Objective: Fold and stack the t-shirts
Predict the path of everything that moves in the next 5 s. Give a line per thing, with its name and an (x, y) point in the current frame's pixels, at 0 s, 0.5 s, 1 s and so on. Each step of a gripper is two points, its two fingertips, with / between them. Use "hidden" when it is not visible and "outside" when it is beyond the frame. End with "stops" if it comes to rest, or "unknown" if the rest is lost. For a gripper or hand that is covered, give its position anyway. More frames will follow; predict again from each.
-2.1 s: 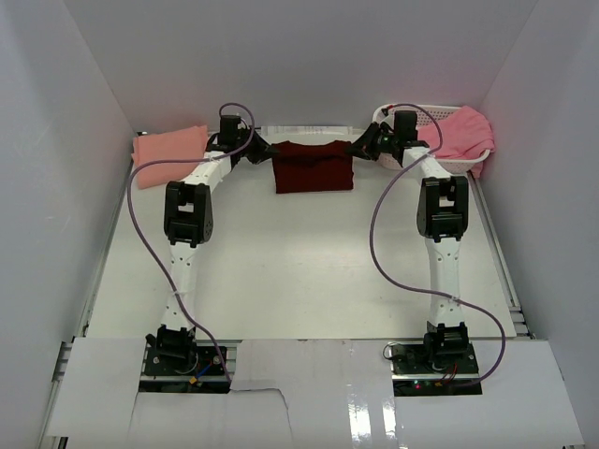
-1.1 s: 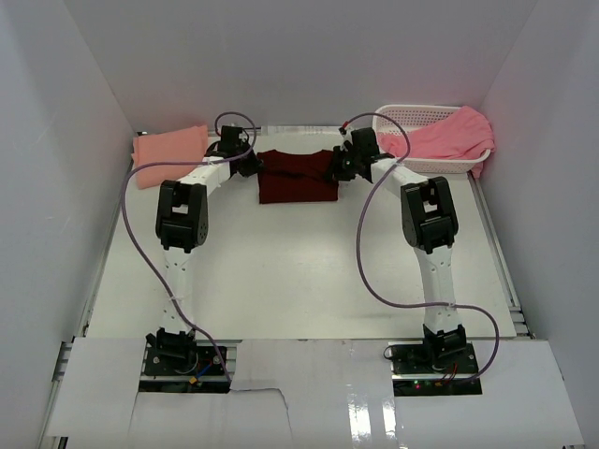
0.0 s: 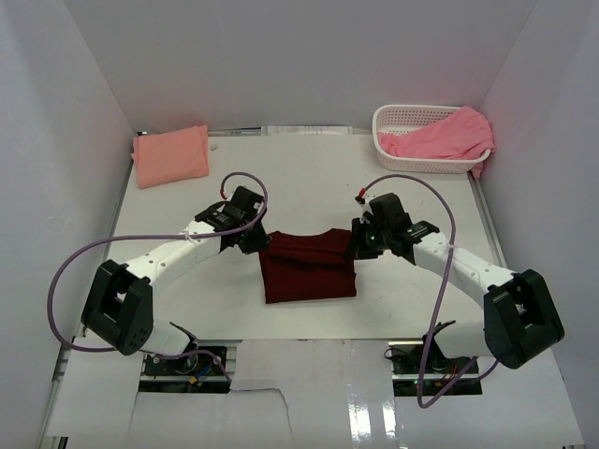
dark red t-shirt: (308, 267) (302, 253) (299, 245) (296, 235) (291, 213) (291, 217) (292, 248) (291, 262) stops
robot's left gripper: (266, 246)/(266, 246) (259, 231)/(259, 231) (257, 225)/(257, 225) (254, 211)/(254, 211) (253, 204)/(253, 204) (255, 203)/(255, 203) (252, 236)/(252, 236) (250, 253)/(250, 253) (248, 239)/(250, 238) (219, 226)/(240, 210) (229, 226)/(253, 222)
robot's right gripper: (345, 255)/(345, 255) (336, 234)/(336, 234) (335, 231)/(335, 231) (331, 215)/(331, 215) (323, 202)/(323, 202) (321, 204)/(321, 204) (325, 239)/(325, 239) (329, 256)/(329, 256) (320, 246)/(323, 246) (320, 229)/(332, 228) (326, 248)/(339, 238)

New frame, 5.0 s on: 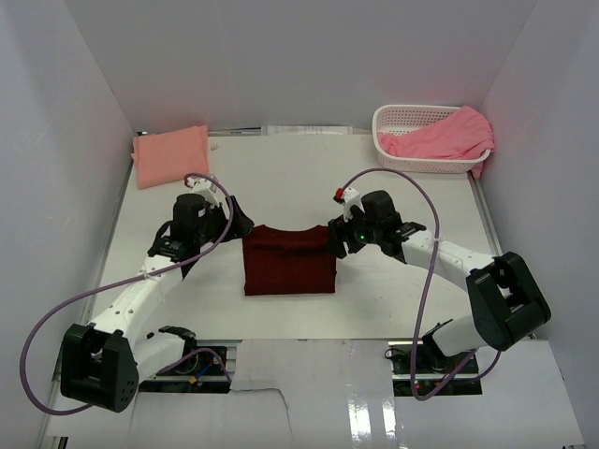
dark red t-shirt: (289, 261) (289, 261) (289, 261) (289, 261) (286, 255) (286, 254) (286, 254) (286, 254) (286, 254) (285, 251) (277, 240)
robot's left gripper: (229, 226)/(253, 222) (250, 212)/(266, 221) (249, 213)/(264, 224) (245, 209)/(259, 220) (246, 213)/(257, 222) (246, 224)/(258, 234) (249, 233)/(259, 242) (243, 239)/(252, 245) (250, 243)/(250, 243) (247, 235)/(247, 235) (237, 230)/(237, 230)
robot's right gripper: (326, 248)/(339, 238) (320, 249)/(325, 237) (320, 247)/(323, 238) (319, 238)/(320, 238) (309, 221)/(309, 221) (311, 227)/(311, 227) (311, 227)/(311, 226) (312, 226)/(312, 226) (311, 225)/(311, 225) (308, 215)/(308, 215) (299, 205)/(299, 205)

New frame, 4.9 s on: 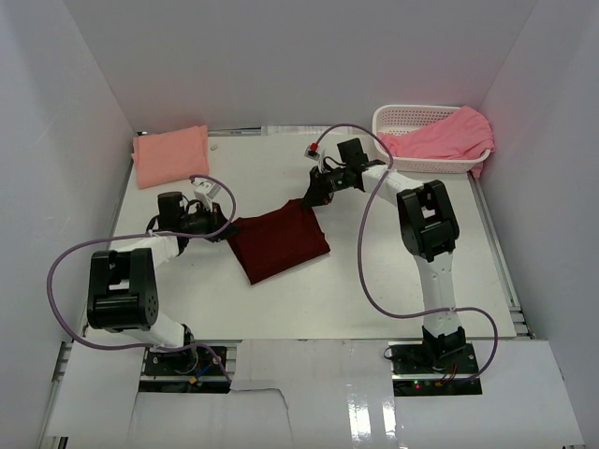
robot's left gripper: (238, 228)/(238, 228) (234, 226)/(234, 226) (239, 215)/(239, 215) (242, 210)/(242, 210) (209, 173)/(235, 174) (221, 196)/(242, 192) (224, 197)/(241, 199) (218, 199)/(237, 197) (231, 222)/(235, 220) (248, 227)/(248, 227) (252, 241)/(252, 241)
robot's right gripper: (301, 205)/(301, 205) (297, 205)/(297, 205) (307, 216)/(307, 216) (308, 213)/(309, 212) (300, 181)/(315, 169) (291, 229)/(299, 223) (289, 219)/(284, 221) (260, 220)/(273, 197) (269, 240)/(269, 240) stops

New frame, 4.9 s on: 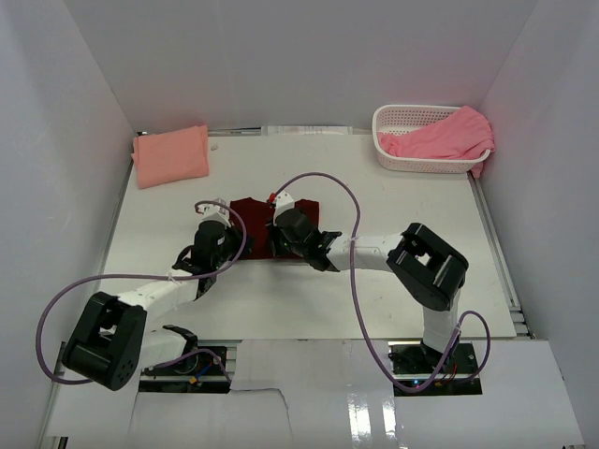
robot's left gripper: (253, 239)/(253, 239) (253, 246)/(253, 246) (253, 249)/(253, 249) (254, 249)/(254, 249) (253, 246)/(253, 246) (228, 190)/(251, 180) (231, 217)/(250, 208) (225, 235)/(245, 226) (227, 230)/(243, 219) (233, 227)/(246, 218) (240, 226)/(243, 224)
robot's right gripper: (267, 240)/(267, 240) (269, 243)/(269, 243) (273, 249)/(273, 249) (303, 252)/(303, 252) (330, 245)/(330, 245) (310, 216)/(340, 210) (305, 212)/(331, 203) stops

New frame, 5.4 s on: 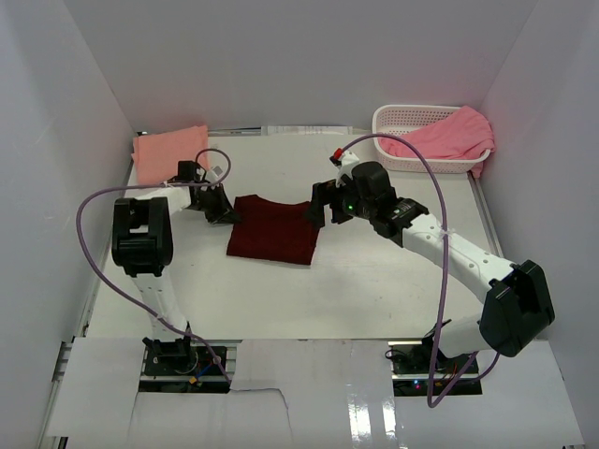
dark red t-shirt: (272, 230) (268, 198) (248, 171) (219, 151) (197, 142) (192, 134) (190, 131) (188, 134) (186, 138) (183, 142) (182, 144)
robot's left gripper: (239, 220)/(239, 220) (238, 171)/(238, 171) (235, 145)/(235, 145) (180, 138)/(180, 138) (169, 126)/(169, 126) (169, 112)/(169, 112) (170, 109)/(170, 109) (169, 106)/(169, 106) (164, 119)/(164, 119) (151, 129)/(151, 129) (141, 140)/(146, 134)
robot's right gripper: (305, 215)/(329, 206) (307, 217)/(331, 209) (309, 222)/(333, 214) (308, 226)/(332, 218) (307, 233)/(330, 225) (305, 235)/(328, 227) (302, 238)/(325, 231) (300, 237)/(322, 230) (300, 238)/(322, 231) (302, 242)/(325, 235) (302, 244)/(325, 237)

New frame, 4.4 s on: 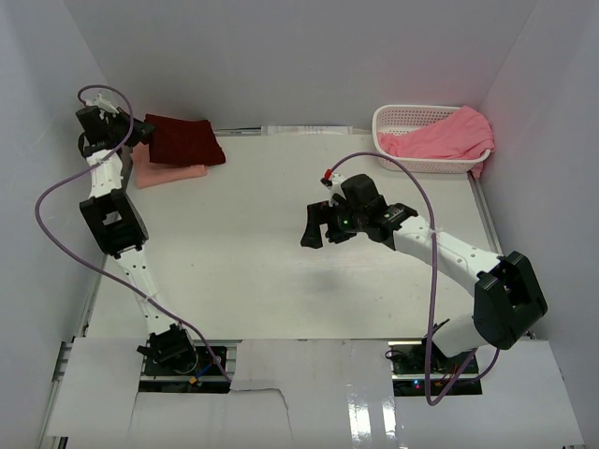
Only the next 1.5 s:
robot's left gripper: (152, 127)/(152, 127) (144, 138)/(145, 137) (138, 150)/(149, 133) (145, 138)/(164, 122)

